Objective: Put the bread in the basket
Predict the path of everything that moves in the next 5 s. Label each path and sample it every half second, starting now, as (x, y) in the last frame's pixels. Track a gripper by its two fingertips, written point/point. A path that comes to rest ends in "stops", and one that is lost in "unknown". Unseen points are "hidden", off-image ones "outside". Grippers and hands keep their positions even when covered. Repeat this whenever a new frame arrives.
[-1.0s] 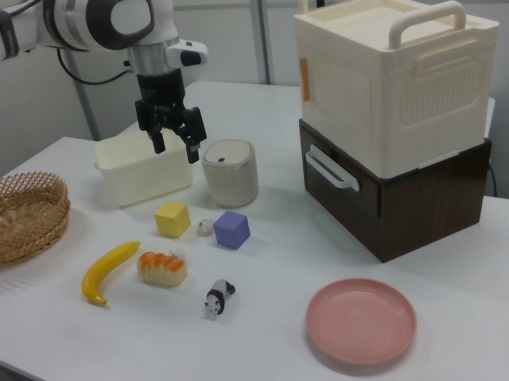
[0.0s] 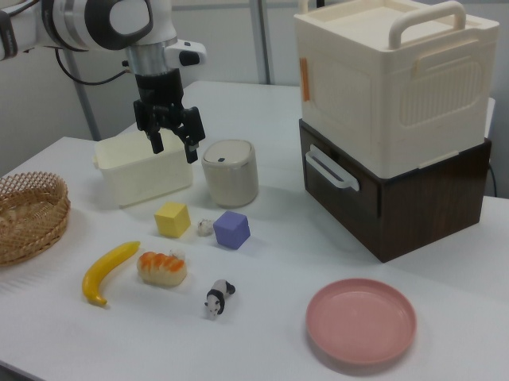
bread loaf: (162, 269) (162, 269) (162, 269) (162, 269) (162, 269) (162, 269) (162, 269) (162, 270) (161, 262) (161, 248) (135, 228)
gripper: (193, 162)/(162, 153) (190, 163)/(159, 155) (187, 163)/(156, 155) (191, 161)/(152, 159) (178, 183)/(134, 189) (173, 223)/(134, 237) (177, 245)/(147, 266) (173, 257)/(147, 277) (165, 268)/(159, 273) (165, 251)/(159, 255) (134, 229)/(127, 231)

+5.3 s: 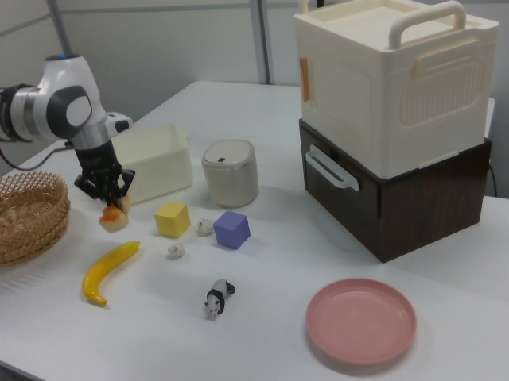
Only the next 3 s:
bread loaf: (115, 214) (70, 207) (25, 200) (4, 202) (9, 213) (12, 221) (12, 221)
gripper: (120, 212)/(116, 212) (82, 187)/(78, 186) (18, 179)/(10, 179) (3, 193)/outside (19, 188)/outside (83, 168)/(53, 167) (146, 154)/(113, 152)

